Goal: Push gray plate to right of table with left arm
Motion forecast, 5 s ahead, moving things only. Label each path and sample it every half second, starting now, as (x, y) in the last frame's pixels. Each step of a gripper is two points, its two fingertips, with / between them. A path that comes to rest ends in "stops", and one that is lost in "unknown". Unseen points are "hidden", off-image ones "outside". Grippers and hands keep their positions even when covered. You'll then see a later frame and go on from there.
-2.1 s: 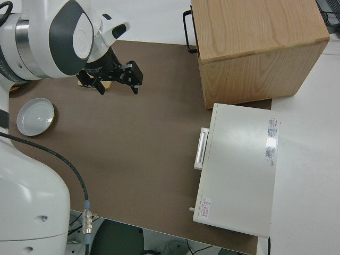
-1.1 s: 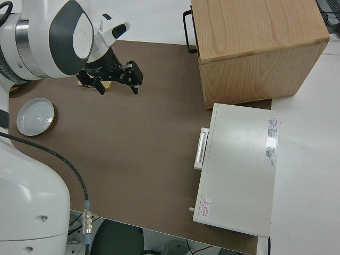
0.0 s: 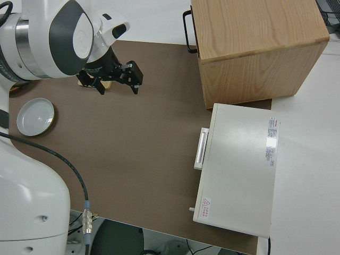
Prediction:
gray plate: (36, 117) (36, 117) (36, 117) (37, 117) (38, 118) (39, 119) (40, 119) (48, 122) (61, 127) (71, 131) (80, 134)
left black gripper: outside outside (17, 117)/(16, 119) (20, 120)/(18, 120) (22, 122)/(20, 122) (24, 124)/(22, 123) (25, 124)/(23, 124) (33, 127)/(31, 127) (44, 132)/(43, 132) (55, 137)/(53, 136) (64, 141)/(63, 138)

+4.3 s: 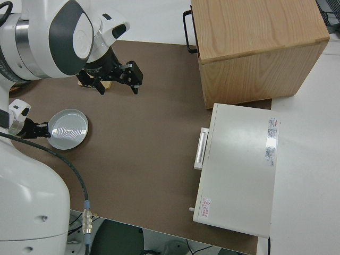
gray plate: (67, 129) (76, 133) (85, 136) (93, 140) (102, 142) (111, 145) (118, 147) (120, 147) (123, 147) stops
left black gripper: (50, 135)/(49, 134) (59, 139)/(58, 137) (68, 144)/(67, 140) (77, 147)/(77, 143) (87, 148)/(85, 148) (96, 149)/(94, 153) (104, 150)/(101, 156) (107, 150)/(105, 155) (110, 150)/(108, 154) (112, 150)/(110, 153) outside

